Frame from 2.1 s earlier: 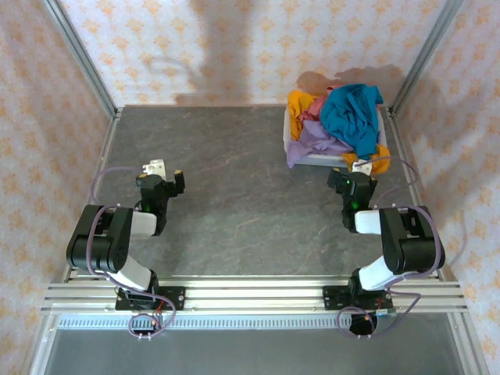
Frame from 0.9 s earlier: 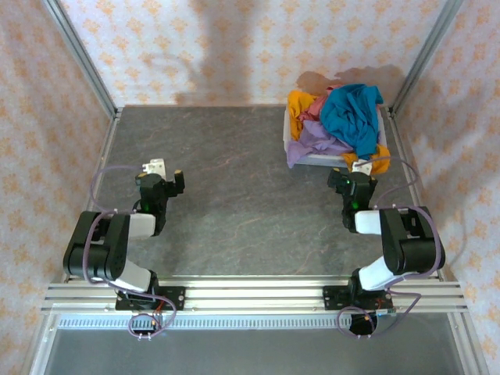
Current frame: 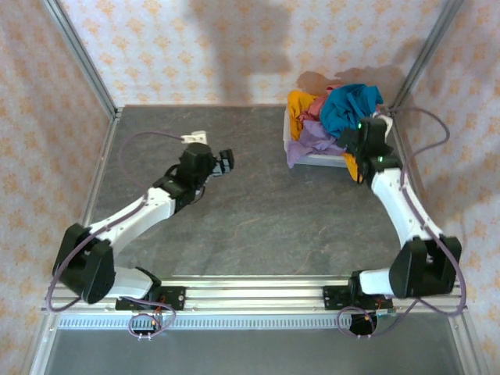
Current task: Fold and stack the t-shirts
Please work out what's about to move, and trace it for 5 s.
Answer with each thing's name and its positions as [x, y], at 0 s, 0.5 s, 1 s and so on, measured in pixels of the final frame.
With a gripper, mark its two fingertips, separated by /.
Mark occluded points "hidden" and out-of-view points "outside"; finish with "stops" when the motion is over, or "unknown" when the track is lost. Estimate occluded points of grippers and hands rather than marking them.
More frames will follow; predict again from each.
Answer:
teal t-shirt: [352, 117] [355, 124] [357, 132] [360, 140] [368, 142] [376, 144] [383, 144] [380, 138] [376, 139] [375, 138] [375, 134]
white laundry basket: [334, 135] [338, 139] [343, 143] [347, 147] [355, 146] [362, 145] [369, 142] [368, 133] stops
lavender t-shirt: [318, 141] [321, 142] [324, 144] [327, 145] [334, 141] [340, 137] [346, 132] [347, 124] stops
coral pink t-shirt: [328, 106] [336, 111] [344, 115] [352, 120] [367, 127] [383, 134] [397, 139] [396, 134] stops
orange t-shirt: [332, 136] [335, 141] [338, 146] [341, 151] [346, 146] [351, 141] [355, 134] [356, 127] stops
robot's left gripper: [198, 156]/[225, 152] [256, 171]/[280, 165] [281, 176]/[303, 168] [299, 158]/[319, 149] [314, 153]/[333, 143] [287, 148]/[306, 139] [260, 151]/[283, 145] [252, 163]/[275, 158] [260, 166]/[283, 162] [272, 179]/[295, 175] [274, 177]/[297, 173]
robot's right gripper: [350, 137]/[377, 149] [349, 123]/[374, 135] [345, 140]/[367, 153] [345, 159]/[365, 176] [334, 177]/[351, 200] [336, 176]/[351, 198] [339, 143]/[348, 167] [336, 131]/[347, 154] [354, 119]/[373, 139] [363, 130]/[370, 136] [365, 136]/[365, 136]

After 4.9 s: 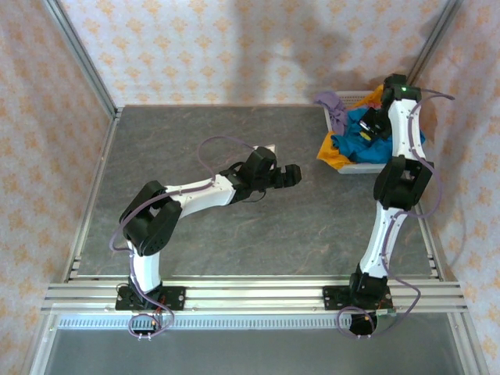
teal t-shirt: [376, 138] [373, 126] [366, 114] [304, 113] [234, 190] [225, 200] [225, 200] [221, 201] [216, 203] [208, 208] [206, 209]
robot's left gripper: [274, 177]/[298, 173] [270, 175]/[294, 170] [243, 174]/[266, 167] [187, 178]/[209, 165] [157, 203]/[181, 188] [177, 212]/[202, 200] [226, 185]/[250, 186] [241, 191]/[253, 197] [201, 188]/[201, 188] [163, 197]/[163, 197] [167, 203]/[168, 202]
robot's right gripper: [364, 136]/[364, 136] [371, 123]/[371, 123] [374, 59]/[374, 59] [330, 11]/[330, 11] [223, 114]/[237, 118] [257, 161]/[272, 166] [287, 173]/[301, 181] [301, 169]/[314, 178] [279, 169]/[293, 177] [231, 153]/[243, 159] [202, 156]/[212, 162]

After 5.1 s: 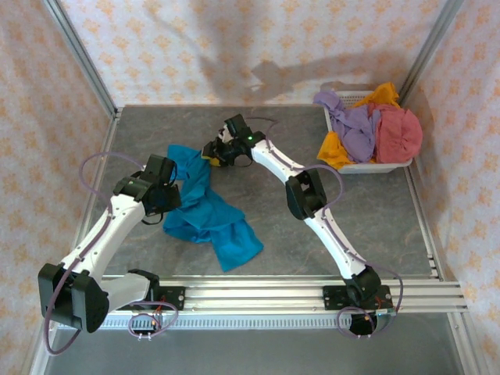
teal t-shirt: [206, 209] [215, 186] [273, 123] [288, 130] [243, 190] [238, 200] [235, 203] [235, 203] [234, 202] [232, 200] [229, 197]
robot's left gripper: [168, 203]/[169, 203] [174, 176]/[174, 176] [217, 123]/[217, 123] [213, 100]/[213, 100] [151, 179]/[155, 177] [146, 189]/[160, 182] [220, 158]/[233, 158] [234, 158]/[247, 159] [237, 169]/[247, 170] [241, 168]/[241, 168] [210, 132]/[210, 132]
robot's right gripper: [202, 157]/[208, 162] [218, 143]/[218, 143] [304, 76]/[304, 76] [359, 66]/[359, 66] [202, 134]/[214, 133] [235, 143]/[250, 147] [303, 173]/[317, 180] [323, 228]/[332, 233] [321, 229]/[331, 235] [320, 230]/[327, 234] [324, 213]/[324, 213]

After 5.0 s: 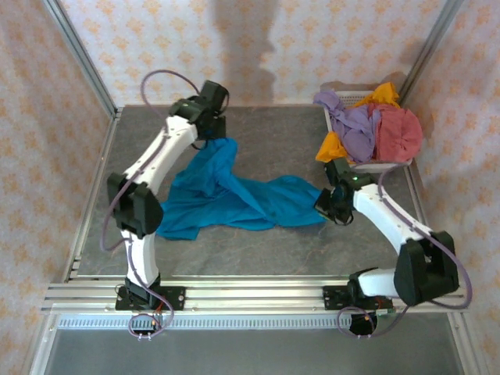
teal t-shirt: [229, 197] [232, 200] [235, 203] [238, 206] [238, 207] [238, 207] [238, 207] [238, 207] [237, 206] [232, 202] [226, 189]
robot's left gripper: [211, 132]/[211, 132] [165, 109]/[165, 109] [205, 156]/[205, 156] [255, 188]/[268, 193] [258, 194]/[269, 201] [263, 211]/[271, 218] [263, 216]/[269, 222] [262, 216]/[267, 221] [262, 216]/[266, 219] [252, 200]/[253, 200] [157, 117]/[157, 117]
robot's right gripper: [324, 214]/[324, 214] [336, 179]/[336, 179] [342, 193]/[342, 193] [345, 209]/[345, 209] [343, 207]/[343, 207] [342, 209]/[342, 209] [342, 209]/[342, 209] [342, 209]/[342, 209] [342, 209]/[342, 209] [339, 206]/[339, 206] [338, 164]/[338, 164]

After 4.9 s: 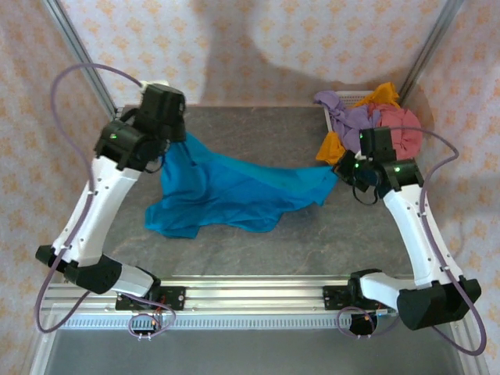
teal t-shirt: [227, 192] [223, 176] [222, 199] [222, 199] [222, 199] [222, 199] [222, 198] [217, 191] [207, 169] [149, 166] [106, 192]
robot's left gripper: [165, 120]/[165, 120] [113, 88]/[113, 88] [140, 193]/[140, 193] [143, 198]/[143, 198] [143, 195]/[143, 195] [142, 192]/[143, 192] [141, 181]/[141, 181] [130, 134]/[130, 134] [90, 75]/[91, 75] [35, 59]/[35, 59] [82, 92]/[83, 92]
robot's right gripper: [339, 170]/[339, 170] [335, 120]/[335, 120] [307, 219]/[317, 223] [297, 227]/[305, 232] [291, 231]/[296, 234] [293, 232]/[295, 233] [294, 220]/[294, 220] [301, 161]/[301, 161] [329, 104]/[329, 104] [367, 88]/[367, 88] [299, 169]/[299, 170]

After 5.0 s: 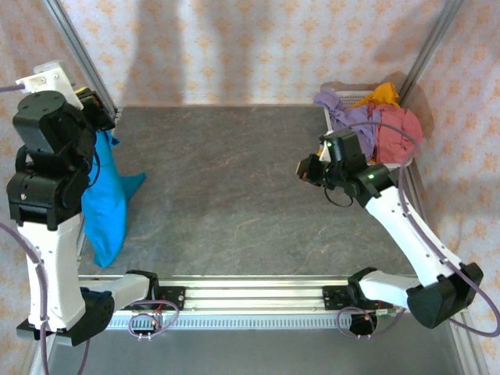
teal t-shirt: [106, 192] [146, 178] [225, 173] [224, 201] [224, 201] [237, 197] [252, 192] [255, 203] [255, 203] [251, 199] [230, 177]
robot's left gripper: [82, 92]/[82, 92] [195, 76]/[195, 76] [155, 95]/[155, 95] [133, 186]/[133, 186] [139, 191]/[139, 191] [131, 145]/[131, 145] [135, 161]/[136, 161] [148, 187]/[148, 187] [149, 192]/[149, 191] [149, 193]/[150, 193] [126, 128]/[126, 128]
robot's right gripper: [299, 169]/[300, 169] [304, 161]/[306, 162] [319, 148]/[322, 150] [278, 177]/[286, 181] [259, 177]/[268, 180] [293, 142]/[293, 142] [295, 197]/[307, 201] [298, 237]/[309, 240] [296, 257]/[304, 259] [296, 256]/[296, 256] [310, 165]/[310, 165]

